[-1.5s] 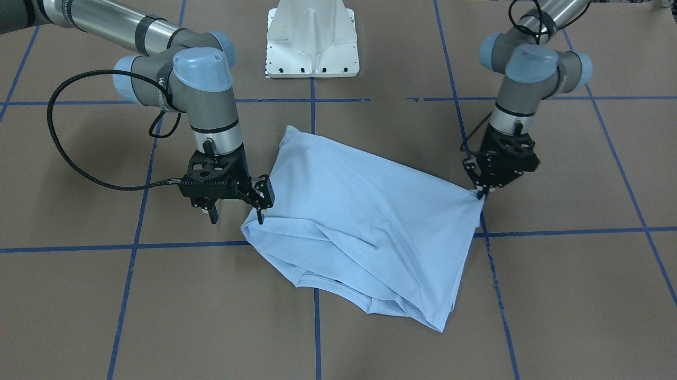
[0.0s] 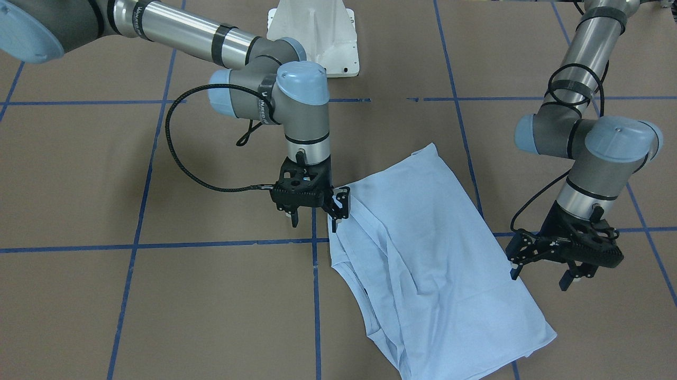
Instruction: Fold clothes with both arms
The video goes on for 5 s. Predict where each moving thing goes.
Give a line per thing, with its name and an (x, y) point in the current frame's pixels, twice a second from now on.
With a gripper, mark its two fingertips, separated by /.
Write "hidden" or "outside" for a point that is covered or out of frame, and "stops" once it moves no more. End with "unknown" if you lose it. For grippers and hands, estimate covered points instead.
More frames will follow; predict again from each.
light blue shirt: (434, 269) (434, 269) (434, 269) (434, 269) (434, 269) (434, 269) (434, 269) (391, 245) (348, 221) (331, 208) (322, 200)
robot's left gripper: (560, 289)/(515, 279) (551, 281)/(507, 271) (551, 280)/(507, 270) (551, 280)/(507, 270) (551, 280)/(507, 270) (551, 280)/(507, 271) (551, 280)/(507, 271) (551, 280)/(507, 270) (549, 280)/(506, 270) (546, 279)/(502, 268) (542, 277)/(499, 267)
robot's right gripper: (333, 229)/(295, 225) (353, 233)/(321, 228) (350, 227)/(325, 224) (348, 227)/(324, 224) (346, 228)/(323, 224) (338, 228)/(331, 226) (335, 227)/(334, 227) (318, 213)/(318, 213) (276, 156)/(276, 156) (257, 121)/(254, 121) (278, 115)/(256, 116)

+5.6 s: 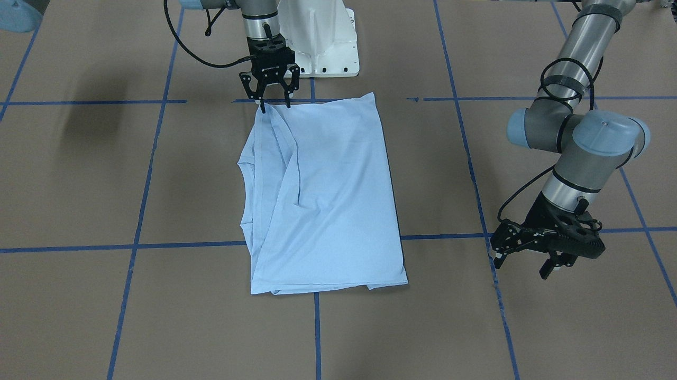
robot's left gripper: (540, 276)/(497, 266) (540, 276)/(497, 266) (540, 276)/(498, 267) (540, 277)/(498, 267) (540, 276)/(498, 267) (540, 277)/(498, 267) (539, 276)/(497, 266) (505, 253)/(466, 243) (438, 170)/(407, 161) (400, 122)/(374, 119) (376, 108)/(357, 108)
robot's right gripper: (287, 108)/(265, 113) (285, 112)/(270, 117) (280, 115)/(274, 117) (277, 117)/(277, 117) (260, 123)/(260, 123) (247, 109)/(247, 109) (259, 107)/(245, 107) (289, 107)/(255, 111) (287, 111)/(256, 114) (281, 117)/(251, 118) (280, 118)/(251, 119)

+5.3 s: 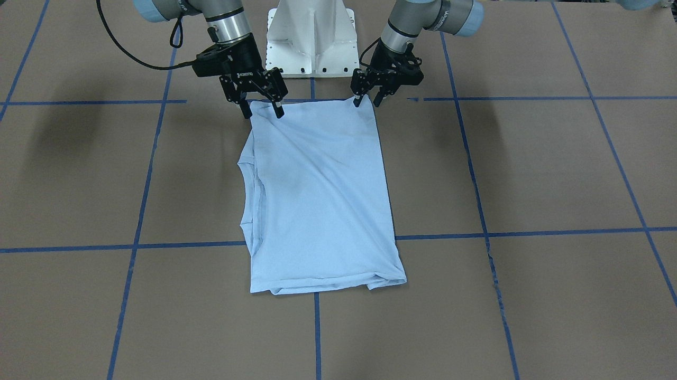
light blue shirt: (318, 197) (318, 197) (318, 197) (318, 197) (318, 197) (318, 197) (318, 197) (318, 197) (318, 197) (318, 197) (319, 176)
robot's left gripper: (373, 106)/(355, 105) (369, 102)/(351, 101) (366, 102)/(351, 101) (358, 102)/(357, 102) (357, 101)/(356, 101) (357, 101)/(356, 101) (356, 101)/(356, 101) (356, 101)/(355, 100) (356, 100)/(355, 100) (355, 100)/(355, 100) (352, 78)/(351, 78)
robot's right gripper: (280, 119)/(250, 120) (280, 120)/(250, 121) (280, 121)/(250, 121) (276, 130)/(252, 127) (271, 128)/(253, 123) (274, 113)/(255, 106) (280, 109)/(261, 102) (284, 114)/(265, 107) (282, 119)/(268, 113) (276, 117)/(275, 116) (279, 101)/(277, 100)

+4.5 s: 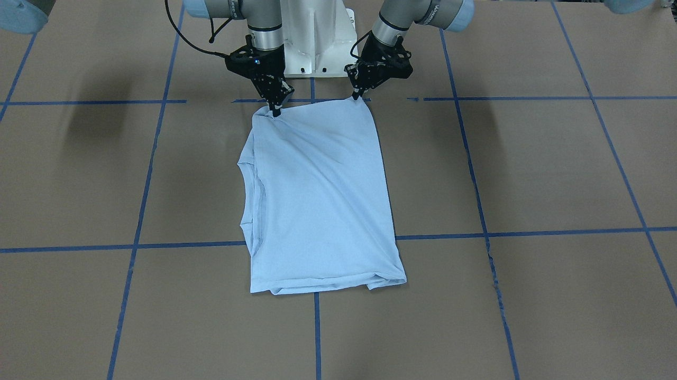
light blue shirt: (318, 197) (319, 175) (320, 147) (322, 159) (323, 172) (325, 183) (325, 191) (325, 194) stops
robot's left gripper: (355, 100)/(355, 100) (352, 77)/(351, 76) (358, 28)/(357, 27) (360, 59)/(359, 59) (374, 122)/(373, 122) (380, 180)/(379, 180) (384, 193)/(383, 193) (393, 200)/(392, 201) (398, 202)/(391, 201) (413, 195)/(378, 193) (415, 194)/(377, 191)
robot's right gripper: (277, 117)/(275, 116) (279, 100)/(277, 99) (270, 60)/(268, 60) (280, 86)/(278, 86) (289, 147)/(287, 147) (293, 189)/(291, 188) (293, 197)/(291, 196) (289, 203)/(287, 202) (294, 207)/(280, 201) (314, 188)/(278, 182) (302, 204)/(266, 198)

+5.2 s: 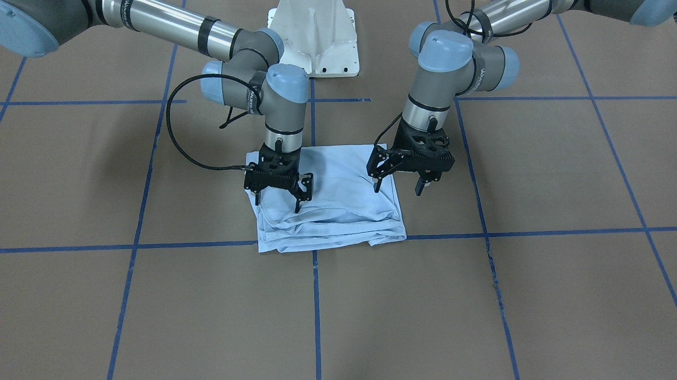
light blue shirt: (325, 198) (315, 209) (306, 220) (306, 220) (306, 220) (306, 220) (308, 221) (317, 227) (325, 232) (331, 236) (337, 240)
robot's left gripper: (416, 194)/(378, 191) (417, 194)/(379, 191) (410, 197)/(372, 195) (386, 227)/(363, 229) (379, 238)/(364, 239) (376, 238)/(361, 240) (372, 239)/(365, 239) (372, 242)/(372, 242) (403, 266)/(403, 266) (415, 274)/(414, 274) (459, 247)/(430, 243)
robot's right gripper: (291, 216)/(255, 210) (246, 261)/(207, 250) (262, 258)/(220, 250) (267, 248)/(225, 241) (265, 248)/(223, 241) (265, 248)/(223, 241) (265, 247)/(223, 241) (266, 247)/(223, 241) (266, 247)/(223, 241) (268, 246)/(225, 240) (248, 242)/(203, 240)

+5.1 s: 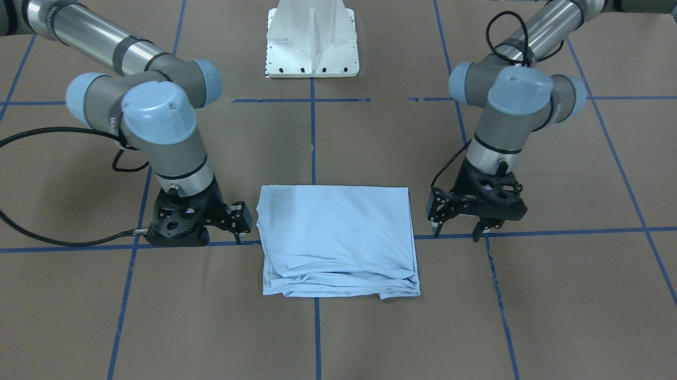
robot's left gripper: (471, 240)/(437, 236) (581, 192)/(533, 181) outside/(661, 145) outside outside outside outside stops
robot's right gripper: (239, 241)/(193, 241) (124, 233)/(73, 240) outside outside outside outside outside outside stops

